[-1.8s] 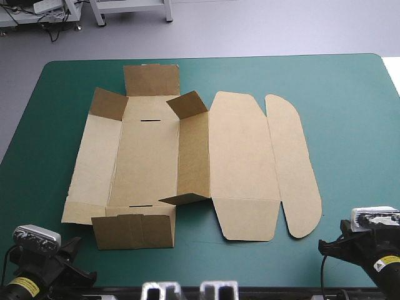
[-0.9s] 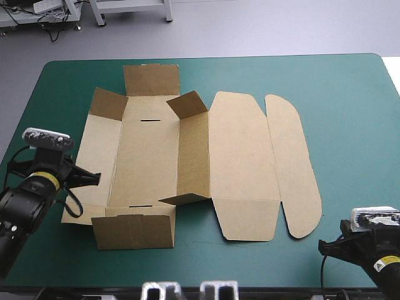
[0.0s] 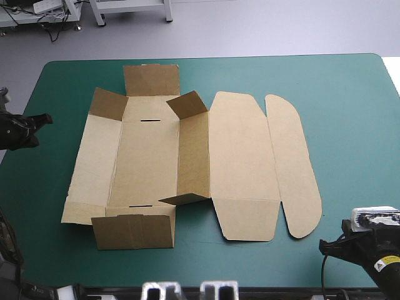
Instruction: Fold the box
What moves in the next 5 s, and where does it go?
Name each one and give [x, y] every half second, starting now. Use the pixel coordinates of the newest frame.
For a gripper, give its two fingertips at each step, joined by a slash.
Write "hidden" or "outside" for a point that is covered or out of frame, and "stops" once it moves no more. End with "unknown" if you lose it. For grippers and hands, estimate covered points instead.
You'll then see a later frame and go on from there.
brown cardboard box: [191, 161] [191, 161] [191, 161] [191, 161] [195, 161] [191, 157] [214, 157] [216, 187] [221, 202] [226, 207] [226, 208]
left gripper: [35, 140]/[38, 144] [60, 142]/[41, 152] [85, 163]/[66, 175] [99, 175]/[85, 186] [105, 177]/[99, 181] [99, 163]/[97, 166] [120, 124]/[117, 124] [154, 111]/[153, 109] [180, 123]/[180, 119] [195, 137]/[194, 132] [195, 143]/[195, 138]
right gripper: [343, 221]/[347, 220] [346, 221]/[350, 220] [346, 221]/[350, 220] [346, 221]/[350, 220] [346, 221]/[350, 220] [346, 221]/[350, 220] [346, 221]/[350, 220] [347, 220]/[351, 219] [356, 173]/[360, 171] [349, 117]/[352, 115] [312, 88]/[314, 86]

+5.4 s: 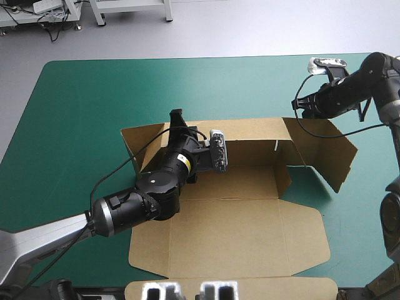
left gripper: [198, 141]/[196, 136] [198, 142]/[197, 137] [198, 143]/[197, 138] [198, 144]/[197, 138] [198, 144]/[197, 138] [198, 144]/[197, 138] [198, 144]/[197, 138] [199, 143]/[197, 137] [199, 146]/[198, 136] [208, 154]/[213, 128] [233, 163]/[243, 126]
right gripper: [302, 116]/[305, 114] [300, 139]/[302, 137] [298, 162]/[300, 160] [295, 173]/[297, 170] [291, 174]/[293, 172] [287, 176]/[289, 173] [283, 178]/[285, 175] [274, 165]/[276, 162] [277, 154]/[279, 151] stops

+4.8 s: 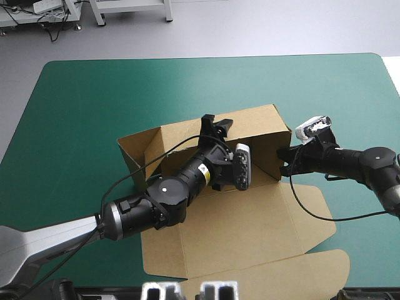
brown cardboard box: [231, 204] [231, 204] [233, 203] [234, 196] [236, 182] [226, 176] [226, 176] [226, 176] [225, 175] [217, 159] [215, 157]
left gripper: [221, 159]/[231, 121] [241, 164]/[251, 127] [161, 88]/[157, 61] [66, 100]/[62, 89] [50, 140]/[55, 132] [64, 148]/[74, 138] [70, 147]/[80, 140] [76, 147]/[85, 143] [82, 147]/[86, 143] [77, 123]/[79, 119] [92, 109]/[93, 105]
right gripper: [277, 154]/[279, 151] [277, 153]/[279, 150] [275, 148]/[278, 146] [273, 130]/[277, 130] [264, 115]/[269, 115] [263, 101]/[275, 103] [263, 108]/[277, 108] [264, 114]/[278, 114] [259, 124]/[273, 124] [266, 99]/[272, 99] [265, 92]/[270, 92]

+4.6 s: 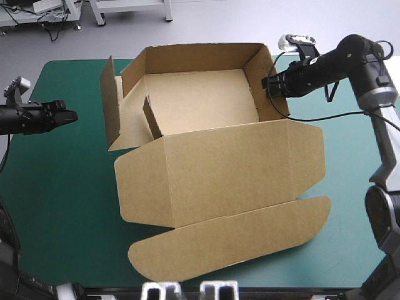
brown cardboard box: [216, 156] [214, 157] [213, 156] [209, 136] [205, 140] [202, 138] [201, 146] [193, 143] [182, 141] [175, 159] [189, 179]
left gripper: [76, 119]/[78, 115] [95, 107]/[96, 103] [113, 95]/[115, 92] [123, 90]/[124, 86] [134, 93]/[133, 87] [132, 96]/[134, 88] [131, 97]/[136, 88] [124, 102]/[130, 96] [114, 105]/[119, 100] [105, 116]/[110, 113] [130, 124]/[134, 123]
right gripper: [267, 94]/[272, 94] [265, 92]/[270, 92] [263, 89]/[268, 89] [261, 76]/[266, 76] [250, 79]/[255, 80] [245, 78]/[250, 79] [238, 85]/[243, 86] [231, 84]/[236, 86] [220, 86]/[225, 87] [212, 100]/[217, 102] [237, 121]/[241, 121]

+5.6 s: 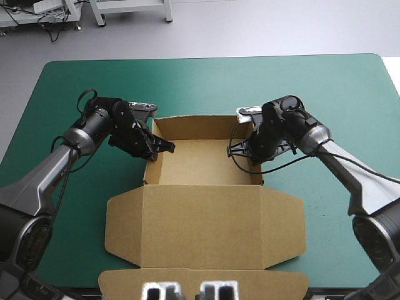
brown cardboard box: [204, 215] [210, 213] [216, 211] [217, 211] [216, 212] [215, 212] [215, 212] [215, 212] [223, 210] [262, 203] [300, 196]
left gripper: [151, 159]/[156, 159] [153, 160]/[164, 162] [154, 162]/[173, 164] [154, 150]/[175, 152] [154, 136]/[175, 137] [154, 121]/[176, 121] [136, 103]/[151, 97] [100, 146]/[111, 139] [81, 215]/[88, 208] [74, 222]/[80, 218] [68, 230]/[72, 228]
right gripper: [251, 162]/[256, 162] [247, 156]/[258, 157] [243, 151]/[260, 152] [244, 143]/[262, 143] [246, 134]/[264, 134] [248, 126]/[266, 124] [253, 122]/[269, 121] [261, 136]/[275, 135] [267, 143]/[272, 142] [312, 136]/[317, 136] [357, 130]/[362, 131]

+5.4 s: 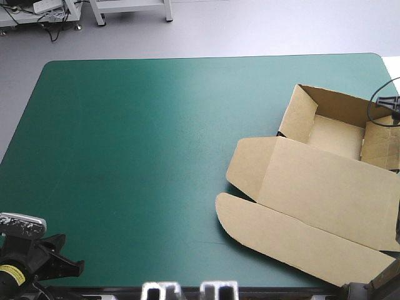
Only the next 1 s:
left gripper: [62, 236]/[66, 236] [67, 237]/[71, 237] [72, 237]/[76, 238]
right gripper: [395, 124]/[399, 126] [373, 177]/[379, 177] [351, 228]/[358, 227]

